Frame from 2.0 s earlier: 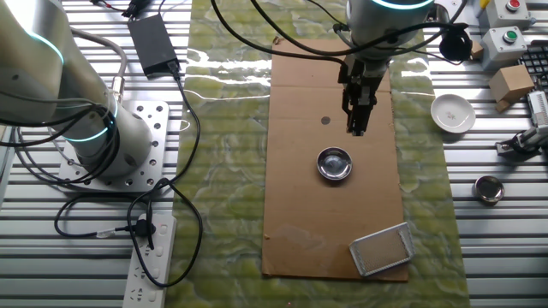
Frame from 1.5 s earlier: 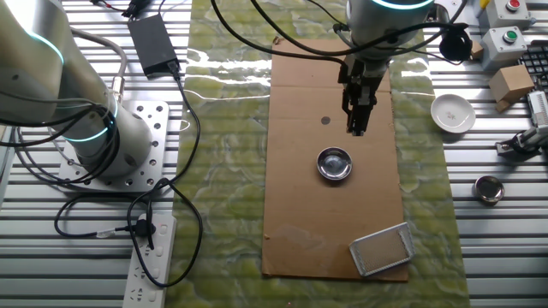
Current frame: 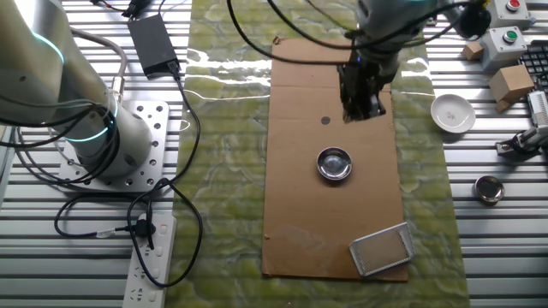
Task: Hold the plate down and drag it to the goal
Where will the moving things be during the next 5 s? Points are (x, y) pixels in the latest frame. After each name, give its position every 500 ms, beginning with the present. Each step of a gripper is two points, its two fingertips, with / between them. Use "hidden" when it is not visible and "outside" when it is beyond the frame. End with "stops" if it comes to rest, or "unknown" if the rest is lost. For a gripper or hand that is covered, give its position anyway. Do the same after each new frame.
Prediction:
gripper: (348, 118)/(349, 120) (347, 142)/(347, 142) (346, 160)/(346, 160) (347, 167)/(347, 167) (349, 168)/(349, 168) (349, 168)/(349, 168) (348, 168)/(348, 168) (347, 172)/(347, 172) (345, 170)/(345, 170) (343, 172)/(343, 172) (344, 175)/(344, 175)

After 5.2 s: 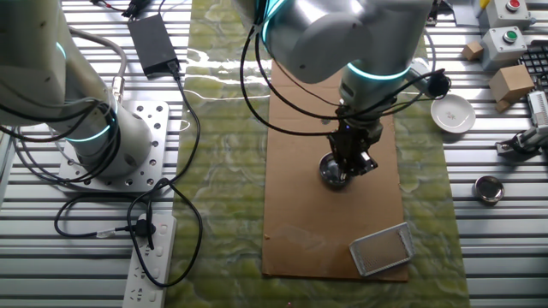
small steel dish: (337, 170) (339, 175) (341, 181) (342, 186) (344, 189) (346, 194) (349, 199) (353, 204) (356, 207) (359, 210) (362, 214)
gripper: (344, 177)/(344, 177) (345, 181)/(345, 181) (348, 189)/(348, 189) (350, 195)/(350, 195) (351, 199)/(351, 199) (354, 204)/(354, 204) (357, 209)/(357, 209) (360, 212)/(360, 212) (365, 216)/(365, 216) (367, 219)/(367, 219) (370, 224)/(370, 224)

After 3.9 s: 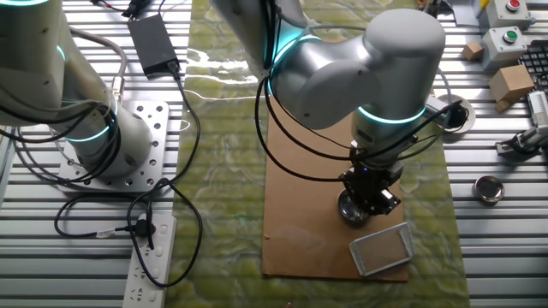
small steel dish: (355, 206) (358, 209) (361, 212) (364, 217) stops
gripper: (363, 215)/(363, 215) (366, 217)/(366, 217) (370, 221)/(370, 221) (372, 228)/(372, 228) (374, 229)/(374, 229) (374, 229)/(374, 229) (378, 217)/(378, 217) (380, 209)/(380, 209) stops

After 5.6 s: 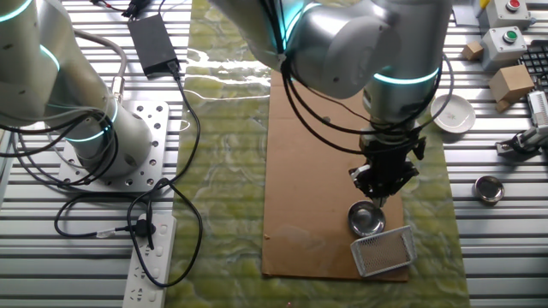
small steel dish: (366, 219) (366, 219) (366, 219) (366, 219) (366, 219) (366, 220) (368, 221) (370, 224) (372, 226) stops
gripper: (379, 204)/(379, 204) (379, 205)/(379, 205) (379, 204)/(379, 204) (376, 210)/(376, 210) (378, 220)/(378, 220) (378, 223)/(378, 223) (379, 228)/(379, 228) (379, 232)/(379, 232) (379, 235)/(379, 235) stops

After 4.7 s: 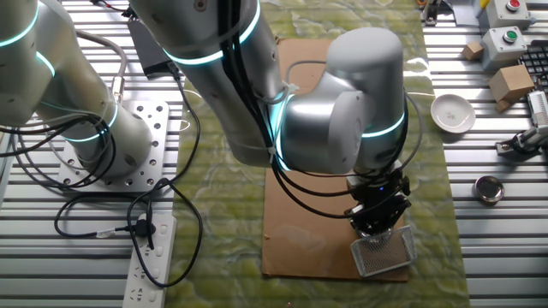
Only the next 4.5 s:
gripper: (380, 237)/(380, 237) (380, 237)/(380, 237) (380, 238)/(380, 238) (380, 239)/(380, 239) (380, 241)/(380, 241) (381, 242)/(381, 242) (380, 237)/(380, 237) (379, 229)/(379, 229) (375, 212)/(375, 212) (367, 196)/(367, 196)

